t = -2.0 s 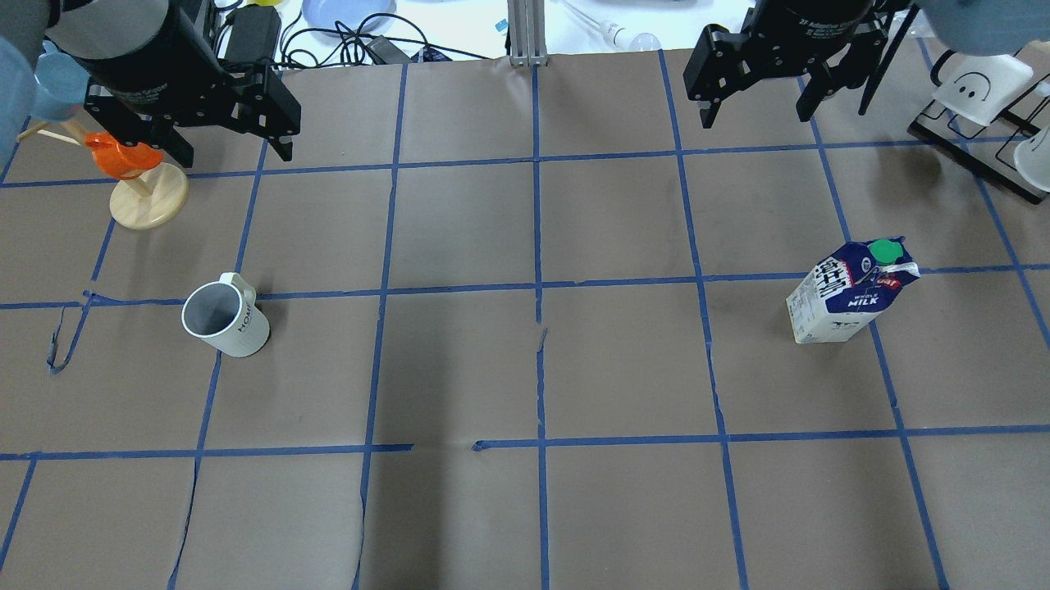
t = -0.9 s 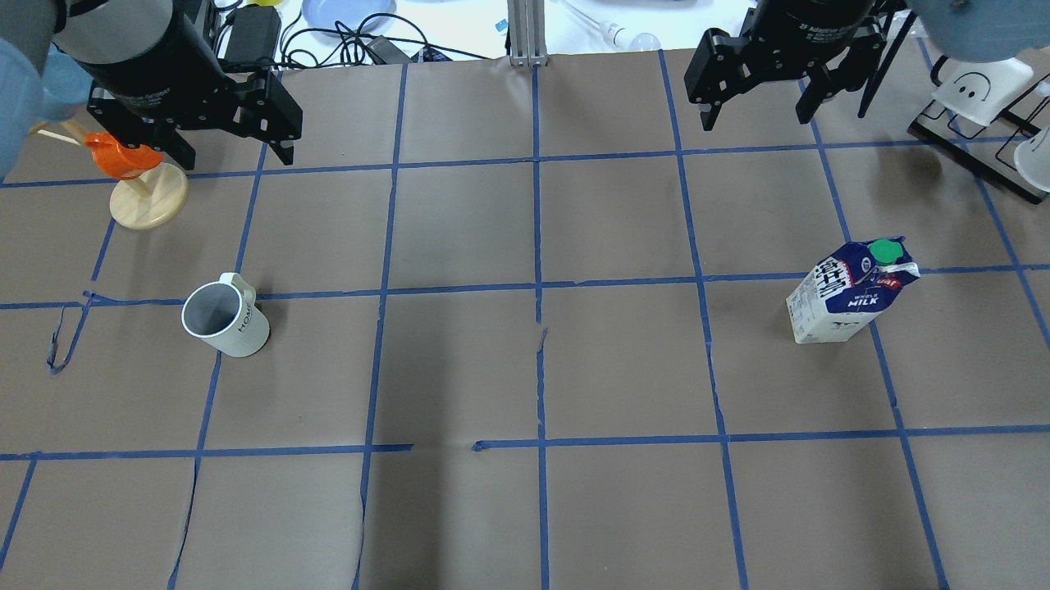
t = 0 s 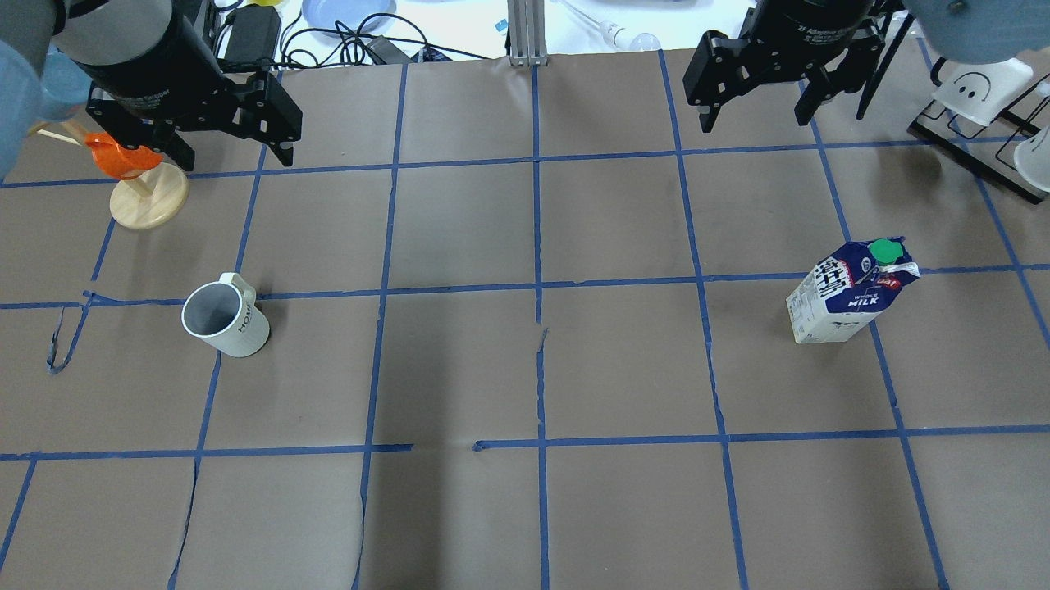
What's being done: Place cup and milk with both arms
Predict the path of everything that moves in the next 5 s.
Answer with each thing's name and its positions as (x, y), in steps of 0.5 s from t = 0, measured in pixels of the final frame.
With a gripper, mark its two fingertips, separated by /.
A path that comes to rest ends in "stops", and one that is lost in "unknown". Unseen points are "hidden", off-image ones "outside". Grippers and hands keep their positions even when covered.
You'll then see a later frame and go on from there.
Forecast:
white mug: (226, 316) (226, 316) (226, 316) (226, 316) (226, 316) (226, 316) (276, 300) (337, 279) (416, 285) (487, 324) (507, 356)
robot's left gripper: (195, 163)/(285, 157) (191, 165)/(280, 156) (175, 196)/(262, 186) (189, 265)/(259, 258) (214, 306)/(273, 300) (236, 327)/(280, 322) (257, 309)/(260, 309) (326, 276)/(330, 275) (455, 271)/(460, 270) (514, 317)/(519, 316) (534, 350)/(539, 349)

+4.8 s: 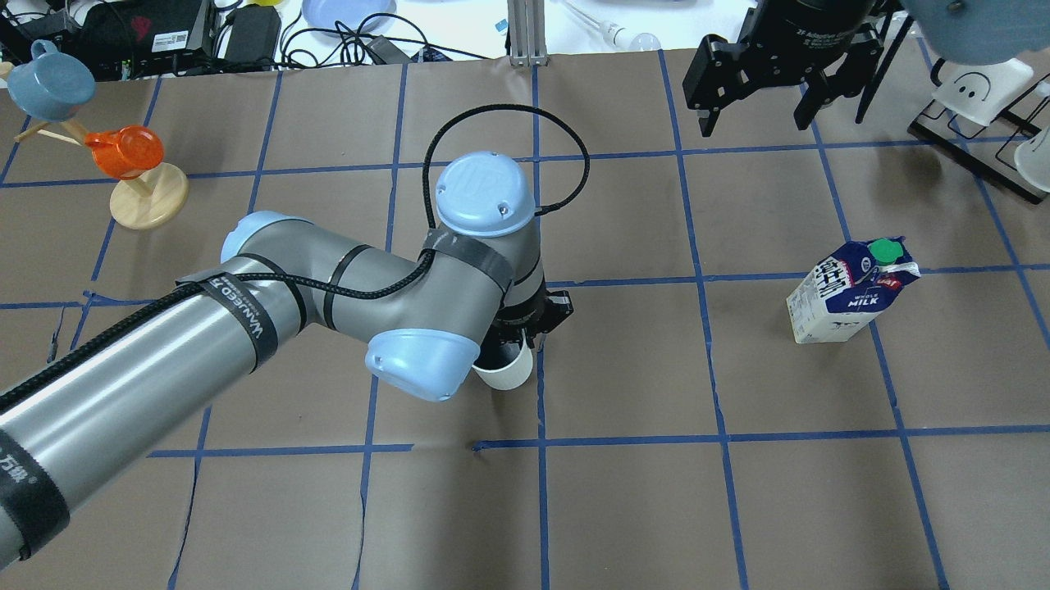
white mug: (502, 351) (512, 361) (522, 371) (528, 377) stops
blue and white milk carton with green cap: (850, 292) (850, 292) (850, 292) (850, 292) (850, 292) (850, 292) (850, 292) (850, 292) (851, 291) (851, 280) (788, 277)
robot's left gripper: (523, 339)/(528, 338) (546, 364)/(551, 362) (549, 355)/(562, 350) (462, 308)/(516, 286) (302, 245)/(369, 232) (227, 167)/(304, 159) (228, 161)/(311, 161) stops
robot's right gripper: (707, 129)/(794, 123) (706, 128)/(794, 123) (707, 129)/(794, 124) (740, 133)/(826, 127) (825, 170)/(905, 166) (873, 226)/(945, 224) (860, 253)/(927, 254) (843, 265)/(900, 265) (846, 269)/(892, 268) (856, 261)/(885, 260) (790, 252)/(820, 248)

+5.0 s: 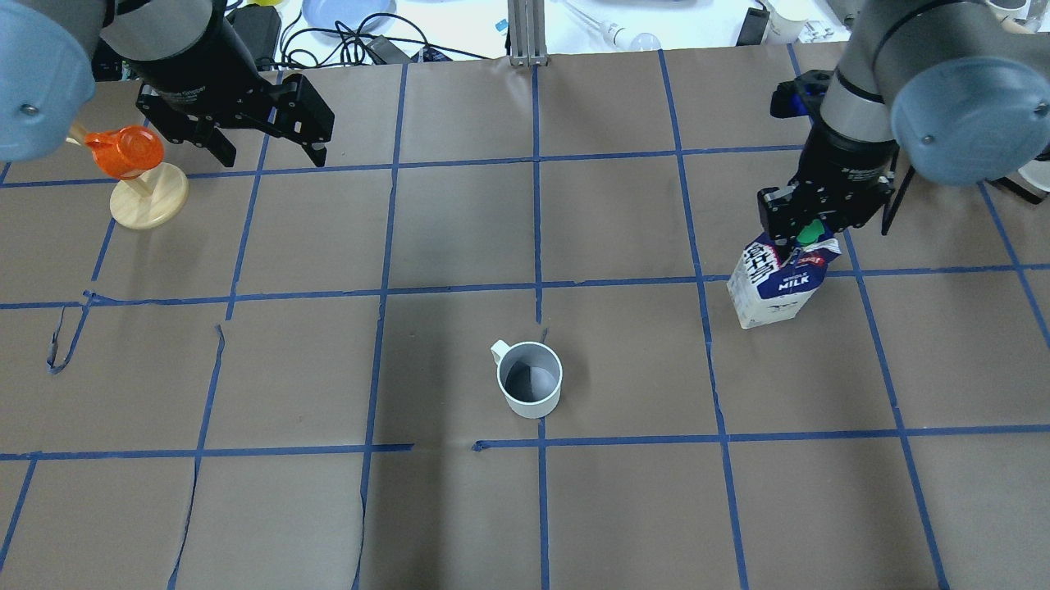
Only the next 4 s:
blue and white milk carton with green cap: (781, 277) (674, 310) (614, 345) (597, 363) stops
robot's right gripper: (780, 254)/(809, 250) (660, 290)/(690, 288) (585, 335)/(615, 336) (583, 348)/(613, 349) (582, 352)/(621, 353) (592, 276)/(671, 274) (647, 184)/(742, 179) (685, 152)/(780, 144) (688, 140)/(780, 130)

